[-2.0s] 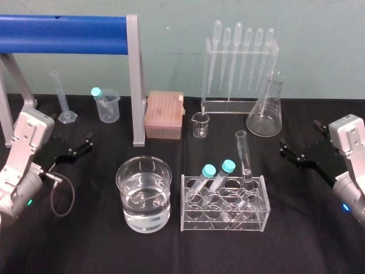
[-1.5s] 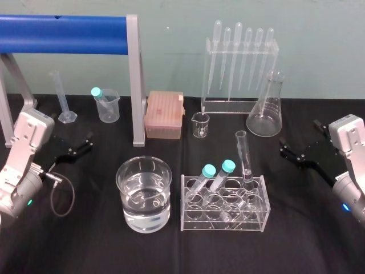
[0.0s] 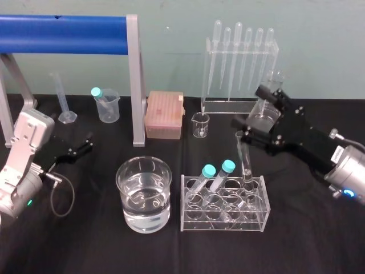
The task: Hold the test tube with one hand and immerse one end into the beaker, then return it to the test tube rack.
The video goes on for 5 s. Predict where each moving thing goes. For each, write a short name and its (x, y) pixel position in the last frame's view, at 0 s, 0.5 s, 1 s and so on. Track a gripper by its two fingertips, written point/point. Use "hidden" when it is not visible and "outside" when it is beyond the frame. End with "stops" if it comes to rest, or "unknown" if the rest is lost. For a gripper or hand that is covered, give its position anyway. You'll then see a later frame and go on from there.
glass test tube: (246, 172) (246, 172) (246, 172) (246, 172) (246, 172) (246, 172) (246, 172) (246, 172) (246, 172) (247, 166) (248, 141)
robot's right gripper: (232, 115)/(255, 89) (224, 134)/(247, 110) (221, 148)/(243, 125) (222, 151)/(244, 128) (220, 153)/(242, 130) (221, 153)/(243, 131) (222, 151)/(241, 132) (228, 145)/(236, 137) (230, 144)/(236, 139) (231, 142)/(236, 137) (239, 111)/(244, 106)

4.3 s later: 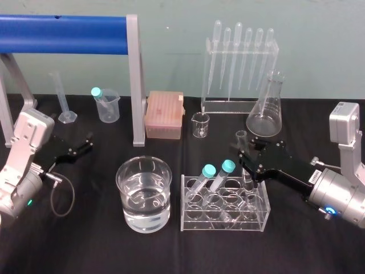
glass test tube: (246, 172) (249, 156) (248, 118) (230, 107) (227, 110) (227, 109) (227, 109) (226, 106) (202, 99) (166, 102) (152, 129)
robot's right gripper: (230, 144)/(235, 139) (235, 127)/(240, 122) (240, 86)/(245, 81) (220, 78)/(225, 73) (217, 80)/(222, 75) (217, 80)/(222, 75) (217, 80)/(222, 75) (217, 80)/(222, 75) (195, 63)/(200, 57) (141, 77)/(144, 68) (123, 109)/(125, 101)

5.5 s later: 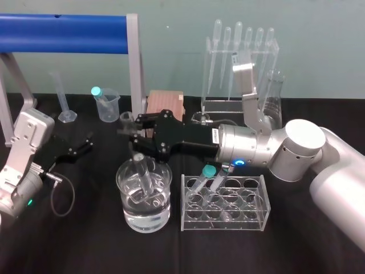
glass test tube: (138, 155) (139, 161) (140, 166) stops
robot's right gripper: (116, 132)/(118, 124) (115, 145)/(117, 137) stops

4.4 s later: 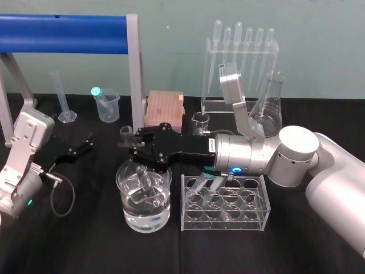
glass test tube: (140, 166) (140, 166) (140, 166) (140, 166) (140, 166) (140, 166) (146, 151) (160, 113) (200, 83) (260, 99) (273, 127)
robot's right gripper: (117, 146)/(119, 139) (117, 146)/(119, 139) (117, 146)/(119, 139) (117, 146)/(119, 139) (117, 146)/(119, 139) (117, 146)/(119, 139) (117, 146)/(119, 139) (124, 113)/(126, 105) (191, 38)/(194, 30) (262, 64)/(267, 58) (269, 98)/(273, 92)

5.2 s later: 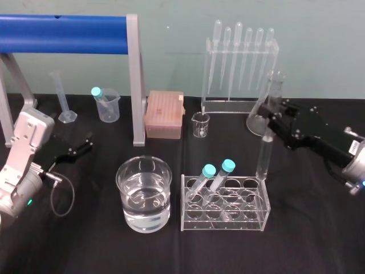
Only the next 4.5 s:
glass test tube: (269, 136) (262, 146) (256, 155) (251, 164) (249, 168) (248, 170) stops
robot's right gripper: (260, 105)/(264, 100) (248, 114)/(253, 109) (244, 121)/(248, 116) (238, 138)/(242, 133) (238, 139)/(241, 135) (233, 142)/(243, 130) (231, 146)/(247, 127) (218, 98)/(236, 71) (275, 65)/(305, 50) (264, 121)/(290, 111)

